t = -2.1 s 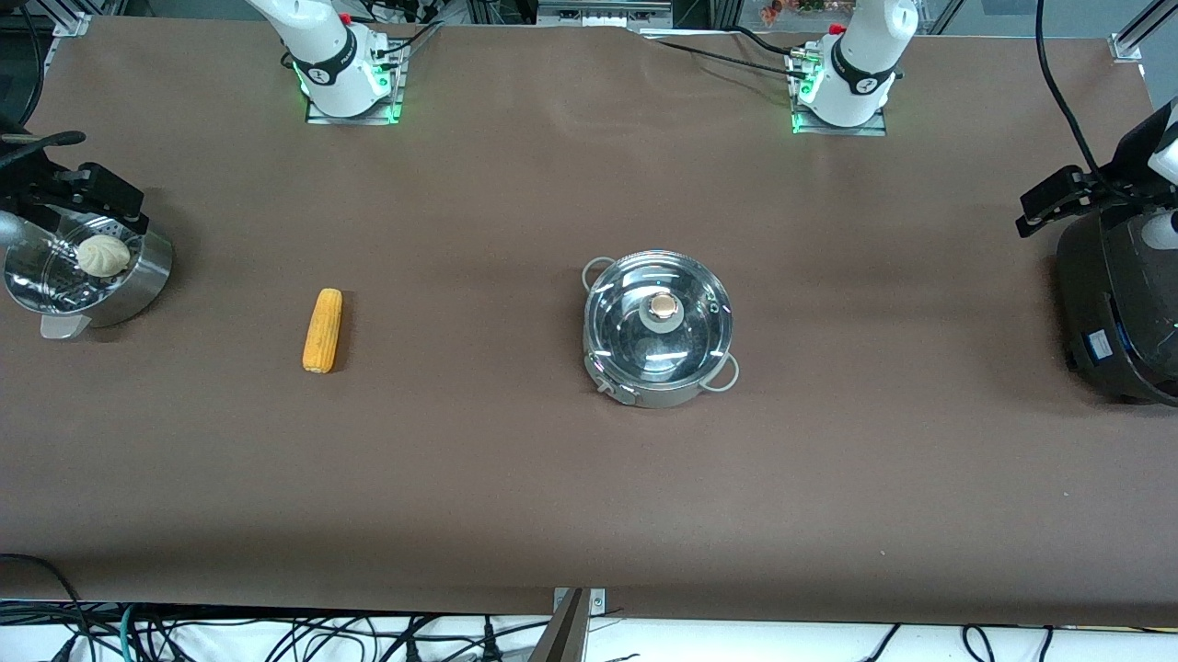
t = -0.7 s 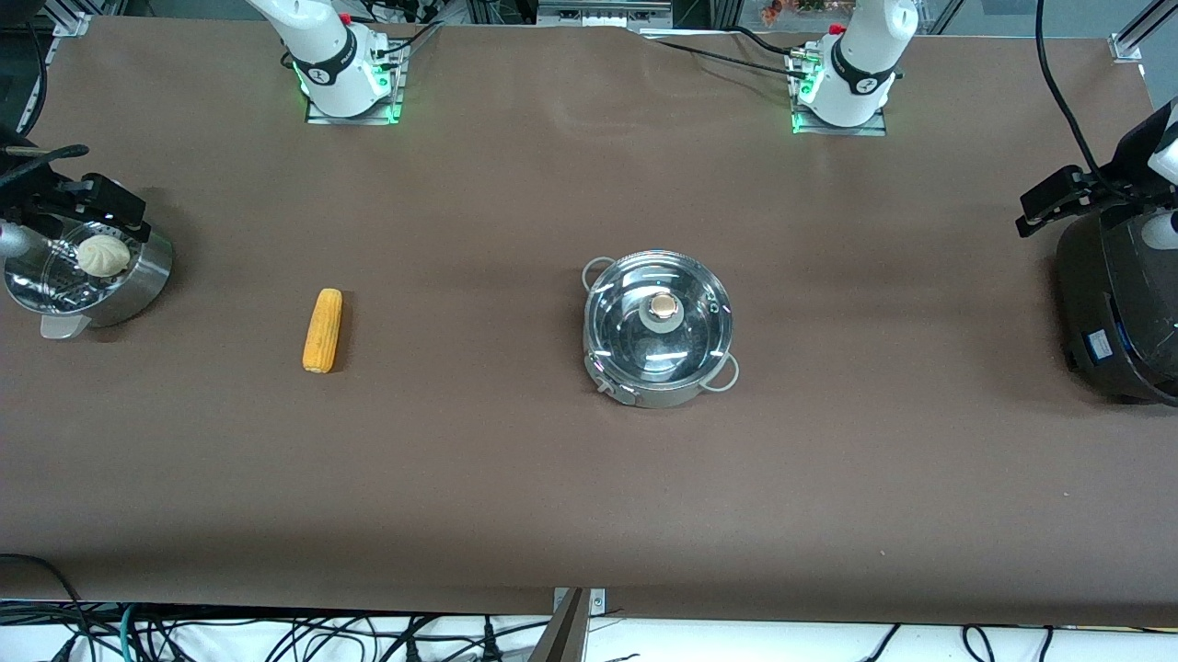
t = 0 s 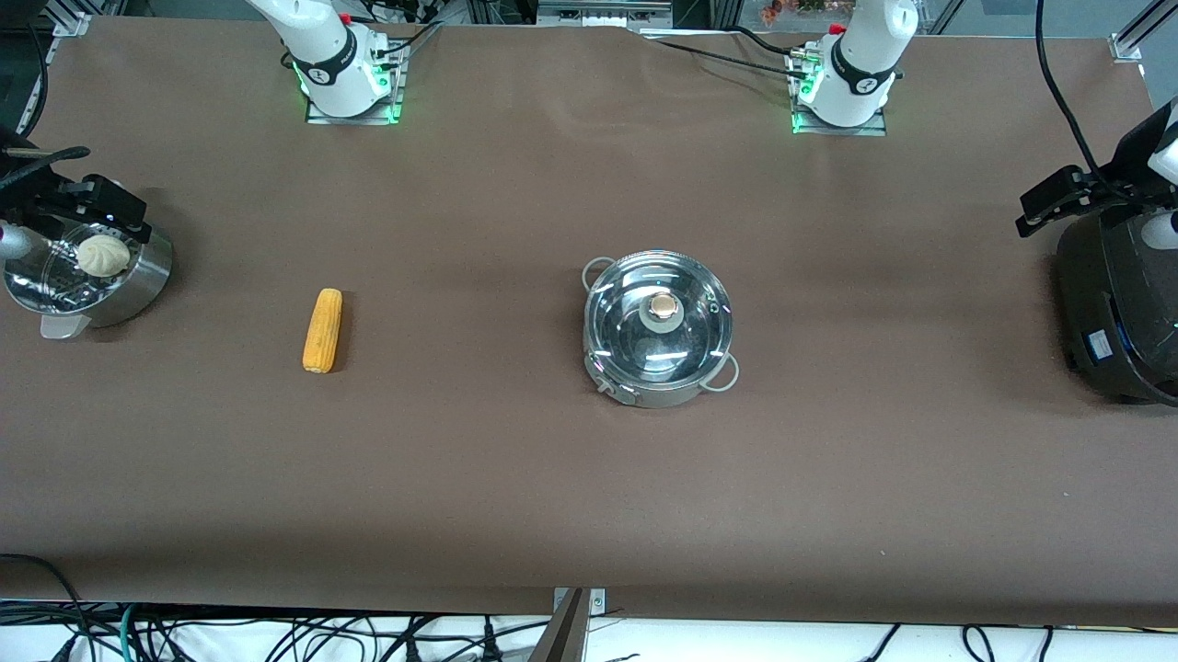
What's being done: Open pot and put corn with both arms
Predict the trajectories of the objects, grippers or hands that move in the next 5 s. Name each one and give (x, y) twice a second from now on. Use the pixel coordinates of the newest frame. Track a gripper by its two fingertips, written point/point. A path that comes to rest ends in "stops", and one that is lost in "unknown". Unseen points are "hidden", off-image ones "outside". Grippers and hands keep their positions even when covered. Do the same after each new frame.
robot's left gripper: (1022, 228)/(1101, 222) (1021, 227)/(1101, 221) (1023, 227)/(1102, 220) (1019, 232)/(1096, 225) (915, 225)/(990, 220) (790, 238)/(859, 232) (692, 265)/(754, 257) (642, 284)/(699, 278) (632, 298)/(688, 293) (632, 304)/(686, 300) (634, 307)/(681, 303)
robot's right gripper: (64, 234)/(144, 237) (64, 234)/(144, 237) (74, 243)/(153, 246) (98, 266)/(172, 268) (136, 284)/(204, 285) (180, 308)/(241, 309) (236, 327)/(290, 327) (261, 326)/(312, 326) (277, 320)/(325, 321) (284, 323)/(331, 325) (300, 333)/(346, 333)

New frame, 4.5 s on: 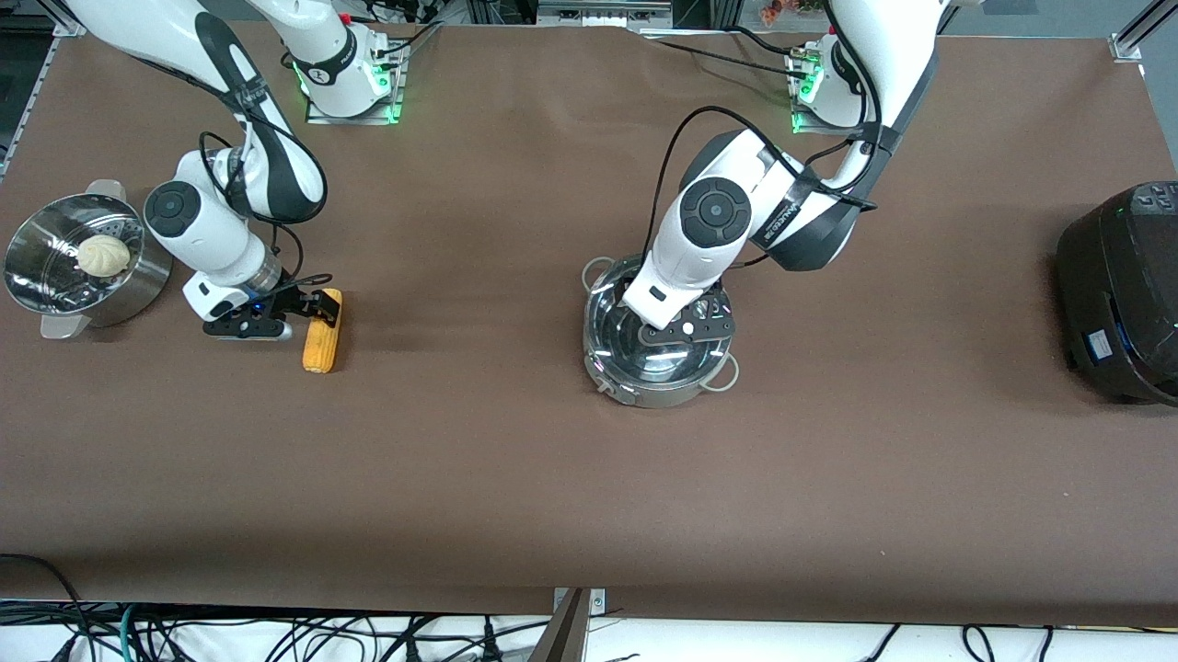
yellow corn cob: (322, 331) (322, 331) (322, 331) (322, 333) (312, 334) (302, 336) (343, 326) (416, 309) (505, 295) (599, 284) (640, 288)
glass pot lid: (659, 318) (659, 318) (659, 318) (659, 318) (659, 318) (689, 310) (770, 321) (856, 338) (887, 353) (892, 367) (890, 367)
robot's left gripper: (632, 304)/(686, 299) (633, 307)/(682, 303) (638, 308)/(678, 304) (643, 308)/(675, 306) (645, 308)/(674, 306) (672, 295)/(702, 291) (766, 316)/(798, 314) (858, 321)/(889, 324) (889, 339)/(917, 344) (892, 358)/(918, 363) (886, 356)/(914, 361)
robot's right gripper: (283, 322)/(330, 324) (300, 332)/(345, 333) (308, 335)/(345, 336) (317, 338)/(338, 339) (322, 345)/(326, 345) (313, 347)/(315, 347) (314, 345)/(317, 344) (406, 329)/(408, 329) (518, 296)/(521, 296) (606, 291)/(609, 291) (637, 298)/(640, 298)

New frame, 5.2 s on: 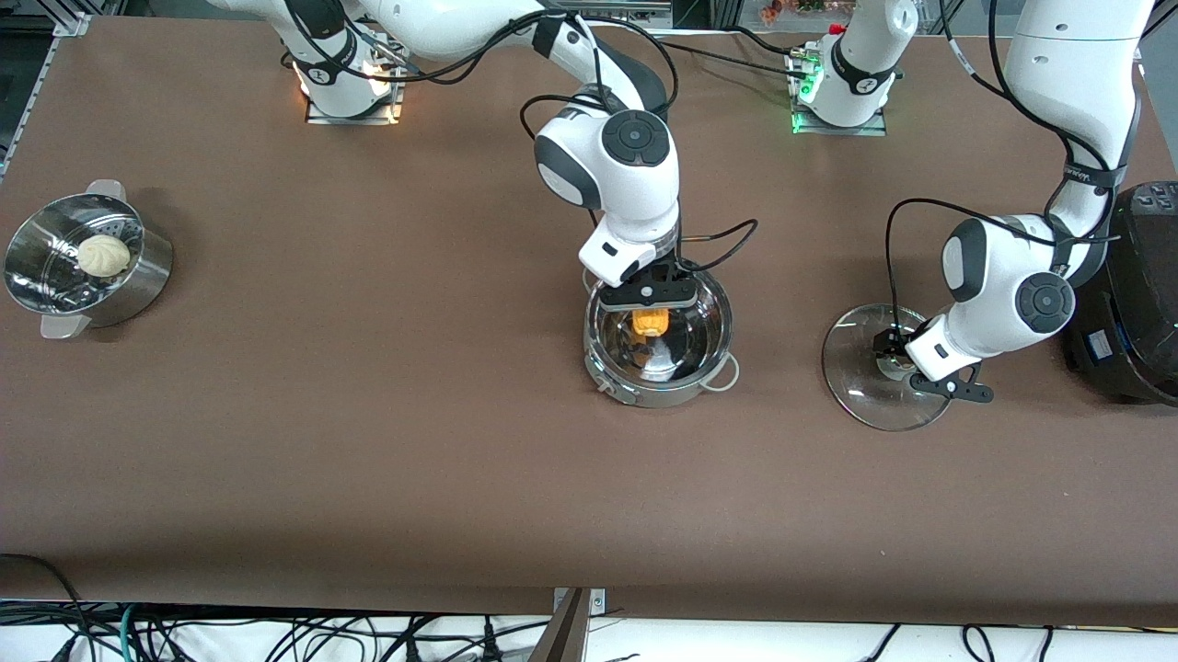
yellow corn cob: (650, 292) (654, 292) (660, 294) (663, 302) (661, 312) (661, 321) stops
robot's left gripper: (882, 354)/(922, 362) (894, 333)/(946, 343) (952, 271)/(1015, 282) (1022, 191)/(1099, 204) (1007, 191)/(1086, 195) (1024, 198)/(1105, 201) stops
robot's right gripper: (649, 303)/(651, 302) (657, 301)/(660, 300) (655, 305)/(666, 304) (655, 315)/(667, 313) (636, 318)/(682, 312) (623, 317)/(677, 312) (559, 335)/(620, 332) (445, 354)/(510, 359) (282, 387)/(347, 398) (184, 378)/(249, 398) (109, 349)/(180, 364)

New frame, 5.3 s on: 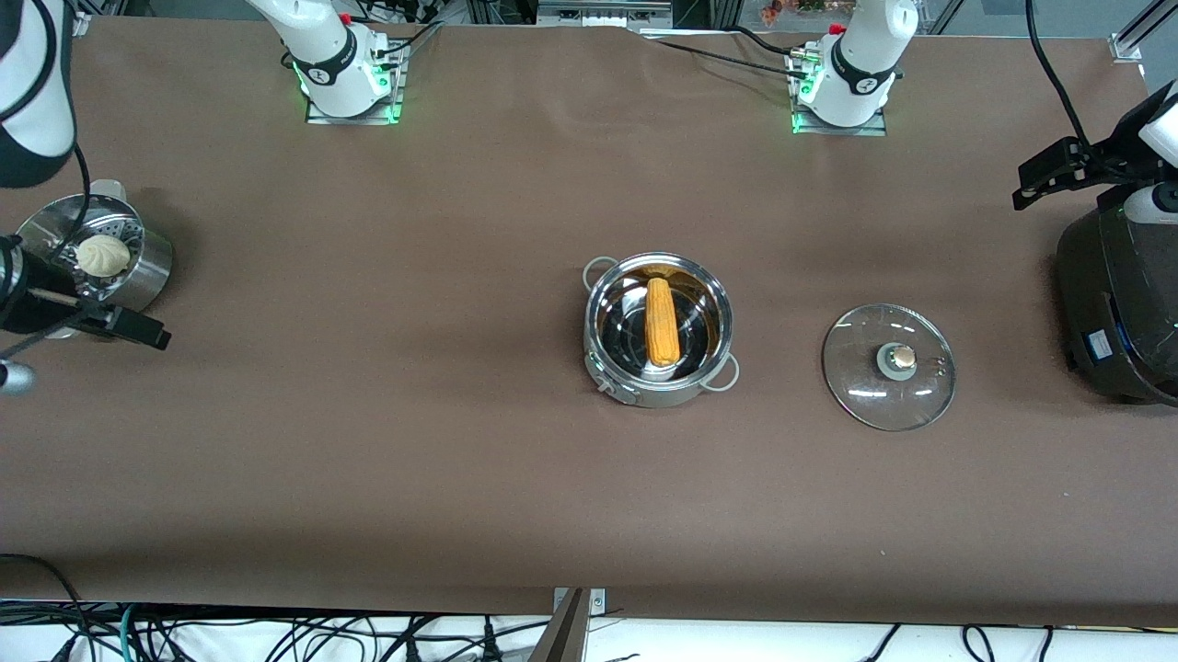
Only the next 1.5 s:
robot's right gripper: (96, 325)/(163, 341) (107, 270)/(171, 286) (107, 245)/(172, 260) (109, 248)/(177, 253)

